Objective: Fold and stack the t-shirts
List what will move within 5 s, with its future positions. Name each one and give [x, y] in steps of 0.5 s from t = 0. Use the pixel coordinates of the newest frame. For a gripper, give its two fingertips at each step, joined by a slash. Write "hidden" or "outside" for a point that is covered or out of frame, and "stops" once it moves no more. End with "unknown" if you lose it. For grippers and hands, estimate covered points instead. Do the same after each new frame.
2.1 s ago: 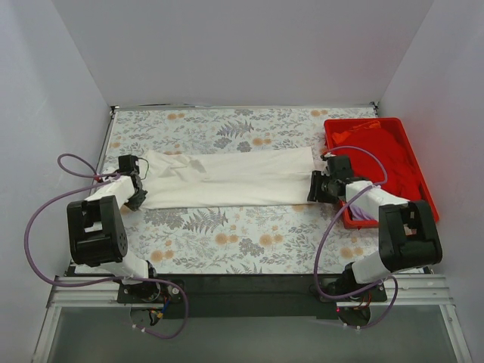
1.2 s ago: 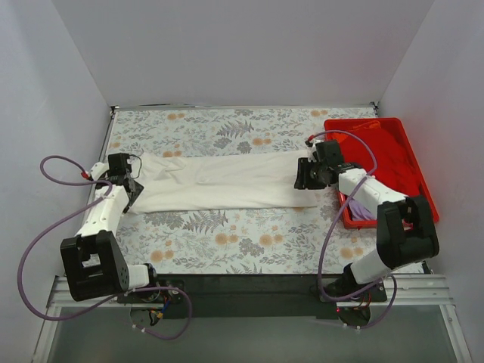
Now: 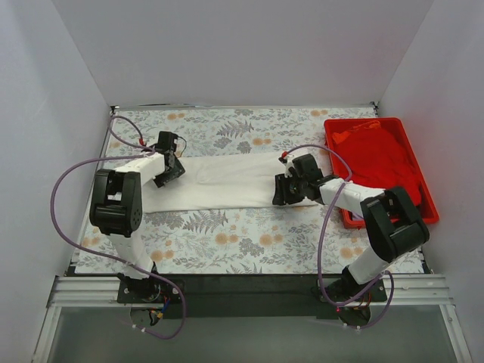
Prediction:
white t-shirt: [225, 181] [225, 181] [225, 182] [225, 183] [228, 191] stops
robot's left gripper: [163, 184]/[176, 176] [151, 160]/[162, 152] [134, 180]/[145, 169] [130, 212]/[139, 201] [136, 226]/[145, 214] [145, 178]/[156, 166] [162, 161]/[171, 154] [172, 164]/[180, 159] [171, 165]/[177, 160] [167, 165]/[176, 158] [169, 163]/[179, 155]
robot's right gripper: [273, 202]/[281, 200] [273, 203]/[281, 201] [274, 202]/[282, 200] [281, 195]/[288, 195] [297, 203]/[306, 204] [245, 164]/[251, 163] [213, 168]/[218, 168] [207, 171]/[211, 171] [208, 170]/[208, 170] [210, 166]/[210, 166] [212, 169]/[212, 169]

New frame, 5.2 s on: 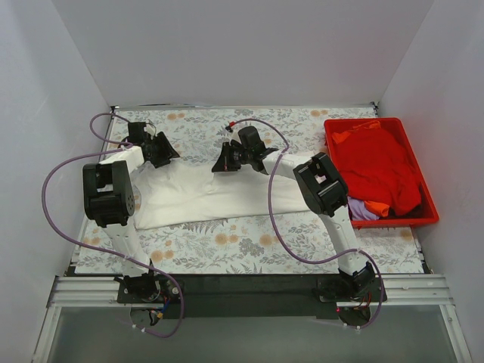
white t-shirt: [228, 191] [228, 191] [228, 191] [228, 191] [228, 191] [229, 192] [229, 192] [229, 192] [229, 191] [233, 197] [251, 199]
robot's left gripper: [171, 161]/[179, 156] [174, 158]/[175, 157] [175, 153]/[176, 153] [173, 159]/[174, 158] [167, 160]/[168, 159] [165, 171]/[166, 170] [161, 180]/[169, 175] [153, 183]/[161, 175] [150, 213]/[158, 203] [159, 168]/[169, 161] [185, 149]/[200, 142]
robot's right gripper: [212, 170]/[212, 170] [212, 170]/[212, 170] [214, 174]/[214, 174] [212, 169]/[212, 169] [207, 177]/[207, 177] [207, 181]/[207, 181] [203, 190]/[203, 190] [221, 203]/[224, 201] [279, 202]/[286, 200] [267, 236]/[273, 233] [263, 245]/[269, 241]

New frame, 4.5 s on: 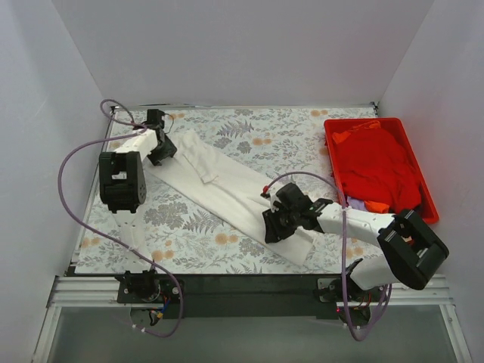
white t-shirt: [233, 197] [252, 199] [252, 199] [248, 196] [244, 193] stops
robot's left gripper: [162, 164]/[173, 157] [184, 150]/[199, 143] [197, 169]/[208, 163] [205, 154]/[217, 149] [210, 143]/[228, 138] [193, 159]/[212, 152] [185, 215]/[204, 208] [182, 210]/[201, 203] [182, 209]/[201, 203] [182, 209]/[200, 202] [187, 221]/[206, 214]
robot's right gripper: [266, 240]/[272, 237] [263, 244]/[269, 240] [269, 246]/[272, 243] [243, 253]/[246, 250] [232, 230]/[235, 227] [257, 221]/[259, 220] [251, 254]/[255, 252] [251, 259]/[255, 256] [233, 245]/[238, 242] [245, 258]/[249, 256] [247, 250]/[253, 246]

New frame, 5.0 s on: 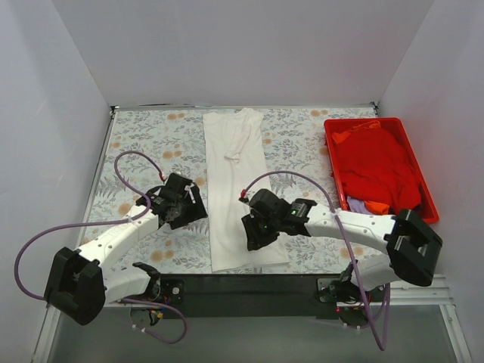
white t-shirt: [241, 191] [241, 191] [241, 191] [241, 191] [241, 197] [240, 188] [239, 175] [238, 167] stops
robot's left gripper: [188, 223]/[206, 216] [201, 254]/[217, 249] [204, 263]/[219, 258] [207, 266]/[219, 262] [212, 276]/[214, 276] [212, 216]/[213, 216] [205, 180]/[207, 179] [205, 174]/[206, 174] [205, 171]/[206, 170] [202, 172]/[206, 171] [206, 168]/[215, 164]
robot's right gripper: [248, 247]/[255, 244] [283, 251]/[290, 250] [280, 256]/[286, 255] [282, 257]/[284, 256] [284, 266]/[284, 266] [273, 209]/[273, 209] [272, 176]/[272, 176] [270, 168]/[270, 168] [269, 166]/[269, 166] [267, 165]/[268, 165] [259, 165]/[265, 163]

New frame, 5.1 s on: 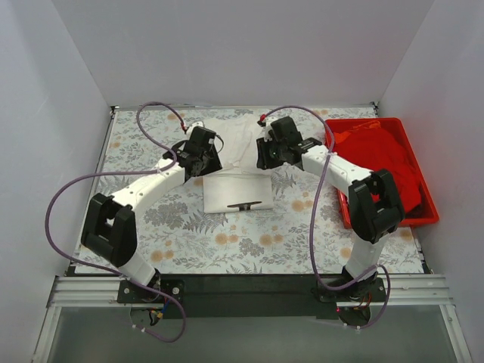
white t-shirt: [237, 165] [237, 165] [237, 166] [230, 179] stops
robot's left gripper: [209, 169]/[218, 166] [219, 207]/[224, 206] [217, 209]/[223, 208] [208, 226]/[213, 224] [206, 229]/[212, 227] [205, 231]/[211, 229] [199, 183]/[203, 180] [195, 176]/[199, 174] [200, 198]/[205, 195] [204, 228]/[206, 226] [189, 218]/[202, 209]
robot's right gripper: [257, 166]/[262, 164] [248, 185]/[251, 184] [243, 163]/[247, 162] [235, 172]/[238, 170] [212, 196]/[215, 194] [221, 154]/[225, 153] [240, 173]/[243, 172] [251, 176]/[254, 177] [245, 201]/[248, 201] [255, 223]/[258, 224] [263, 209]/[268, 208]

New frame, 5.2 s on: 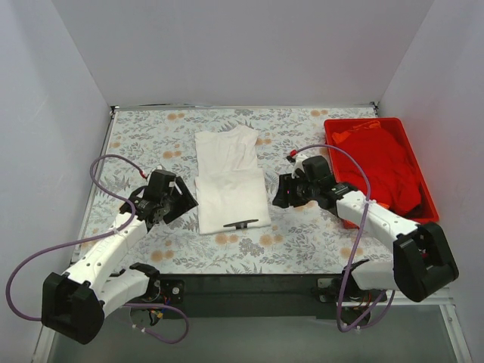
white t-shirt: [231, 181] [231, 181] [231, 181] [231, 181] [231, 181] [231, 181] [231, 181] [231, 181] [239, 199] [246, 211] [247, 214]
robot's left gripper: [181, 213]/[197, 203] [183, 225]/[201, 214] [188, 232]/[207, 223] [189, 232]/[207, 223] [189, 234]/[208, 226] [192, 235]/[209, 229] [198, 233]/[207, 230] [201, 233]/[207, 231] [210, 245]/[212, 244] [219, 293]/[221, 293] [217, 235]/[219, 235]
robot's right gripper: [273, 202]/[284, 200] [276, 215]/[290, 211] [262, 217]/[274, 214] [261, 221]/[272, 218] [263, 221]/[266, 221] [264, 221]/[264, 221] [263, 221]/[263, 221] [263, 221]/[263, 221] [272, 237]/[272, 237] [290, 275]/[290, 275] [287, 220]/[287, 220]

